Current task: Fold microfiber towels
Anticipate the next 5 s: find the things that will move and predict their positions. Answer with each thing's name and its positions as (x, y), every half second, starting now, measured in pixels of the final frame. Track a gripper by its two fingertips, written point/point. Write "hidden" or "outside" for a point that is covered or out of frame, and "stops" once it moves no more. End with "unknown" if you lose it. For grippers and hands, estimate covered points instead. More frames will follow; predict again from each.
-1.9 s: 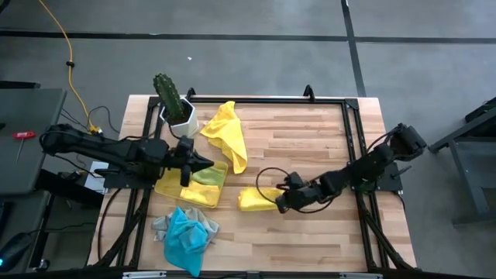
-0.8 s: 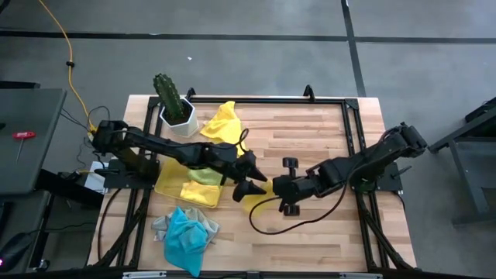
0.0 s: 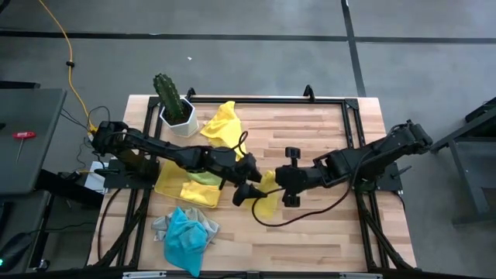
folded yellow towel: (263, 194) (260, 192) (257, 190) (245, 184) (224, 175) (186, 163) (198, 168) stops
robot's left gripper: (268, 185)/(267, 198) (267, 181)/(267, 194) (263, 180)/(263, 184) (261, 184)/(261, 184) (219, 166)/(219, 166) (193, 169)/(193, 169) (206, 181)/(206, 181) (209, 171)/(208, 174) (209, 164)/(207, 172) (192, 218)/(191, 228) (193, 249)/(195, 259)
robot's right gripper: (274, 176)/(274, 176) (270, 181)/(270, 181) (271, 180)/(271, 180) (270, 182)/(270, 179) (290, 164)/(294, 151) (290, 162)/(294, 149) (289, 162)/(294, 149) (289, 162)/(294, 150) (290, 162)/(295, 149) (294, 166)/(299, 152) (296, 160)/(301, 147)

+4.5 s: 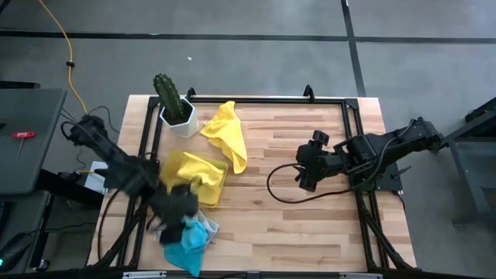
blue towel: (185, 241) (185, 241) (187, 240) (235, 213) (294, 175) (281, 171) (281, 191) stops
robot's left gripper: (192, 218)/(191, 228) (193, 249)/(195, 259) (186, 232)/(190, 239) (232, 218)/(232, 218) (284, 148)/(284, 148) (275, 191)/(275, 191) (277, 192)/(280, 199) (264, 176)/(265, 185) (236, 161)/(236, 169) (234, 159)/(234, 168) (234, 154)/(235, 162)
robot's right gripper: (294, 166)/(299, 152) (296, 160)/(301, 147) (297, 159)/(301, 145) (317, 159)/(319, 145) (334, 153)/(336, 139) (329, 152)/(333, 139) (317, 159)/(322, 145) (299, 179)/(306, 170) (285, 172)/(292, 166) (285, 174)/(290, 169) (290, 172)/(290, 171)

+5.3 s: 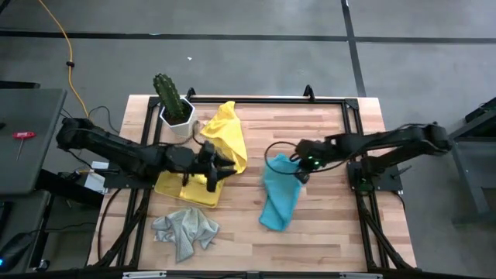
blue towel: (281, 191) (291, 188) (296, 189) (301, 196) (305, 201) (306, 203) (302, 202) (299, 204) stops
robot's left gripper: (236, 164)/(237, 172) (266, 206)/(267, 215) (264, 212)/(264, 212) (258, 211)/(258, 211) (273, 192)/(273, 192) (292, 192)/(292, 192) (276, 181)/(276, 181) (257, 186)/(257, 186) (258, 181)/(258, 182) (283, 181)/(284, 188) (284, 180)/(285, 187)
robot's right gripper: (298, 166)/(298, 166) (318, 162)/(318, 162) (333, 174)/(333, 174) (348, 201)/(348, 201) (353, 231)/(353, 231) (347, 232)/(347, 232) (347, 237)/(347, 237) (350, 245)/(350, 245) (347, 244)/(349, 243) (341, 239)/(348, 233) (339, 236)/(346, 231)

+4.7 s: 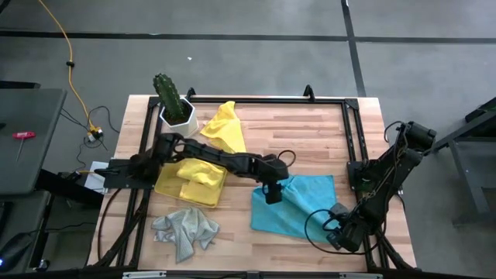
blue towel: (298, 207) (298, 207) (298, 206) (297, 206) (297, 206) (297, 206) (297, 206) (293, 201) (288, 193) stops
robot's left gripper: (283, 180)/(284, 188) (283, 181)/(284, 186) (279, 174)/(279, 174) (275, 164)/(275, 164) (275, 166)/(275, 166) (275, 166)/(275, 166) (274, 166)/(274, 166) (258, 160)/(258, 160) (252, 148)/(252, 148) (256, 152)/(256, 152) (258, 156)/(258, 156)
robot's right gripper: (340, 237)/(346, 232) (337, 234)/(344, 228) (332, 210)/(340, 205) (330, 179)/(338, 177) (328, 177)/(336, 173) (330, 177)/(335, 174) (334, 178)/(337, 176) (325, 170)/(326, 170) (316, 157)/(318, 155) (321, 167)/(329, 163) (318, 164)/(324, 162)

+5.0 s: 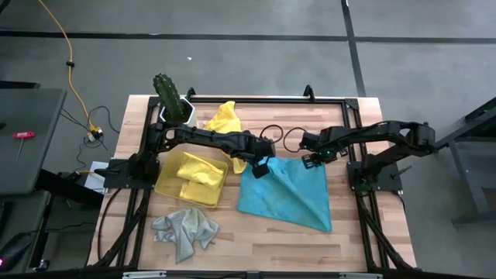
blue towel: (285, 191) (285, 191) (285, 191) (285, 191) (286, 185) (286, 180) (285, 185) (284, 193) stops
robot's left gripper: (258, 156)/(258, 156) (258, 156)/(258, 156) (258, 158)/(258, 158) (258, 158)/(258, 158) (258, 147)/(258, 147) (261, 138)/(261, 138) (259, 156)/(259, 156) (250, 176)/(250, 176) (242, 182)/(242, 182) (234, 189)/(234, 189) (236, 189)/(234, 193)
robot's right gripper: (318, 164)/(324, 162) (321, 161)/(323, 161) (319, 163)/(326, 161) (320, 163)/(322, 162) (325, 156)/(325, 155) (329, 160)/(329, 160) (324, 186)/(324, 186) (330, 209)/(330, 209) (327, 213)/(327, 213) (325, 212)/(325, 212) (325, 216)/(327, 212)

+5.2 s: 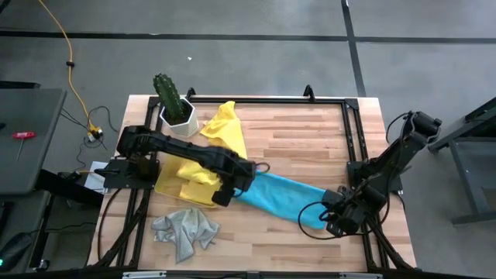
blue towel: (281, 198) (280, 198) (283, 198) (289, 201) (291, 202) (291, 202) (290, 202) stops
robot's left gripper: (236, 186)/(233, 193) (255, 177)/(253, 185) (258, 186)/(256, 193) (260, 205)/(262, 212) (259, 195)/(261, 203) (248, 185)/(248, 192) (245, 186)/(245, 194) (242, 188)/(242, 188) stops
robot's right gripper: (325, 220)/(328, 212) (307, 202)/(312, 196) (305, 211)/(308, 203) (327, 207)/(328, 197) (327, 199)/(327, 189) (321, 194)/(323, 186) (321, 189)/(325, 181) (329, 186)/(333, 178) (329, 187)/(333, 180) (331, 184)/(336, 177) (325, 180)/(330, 173)

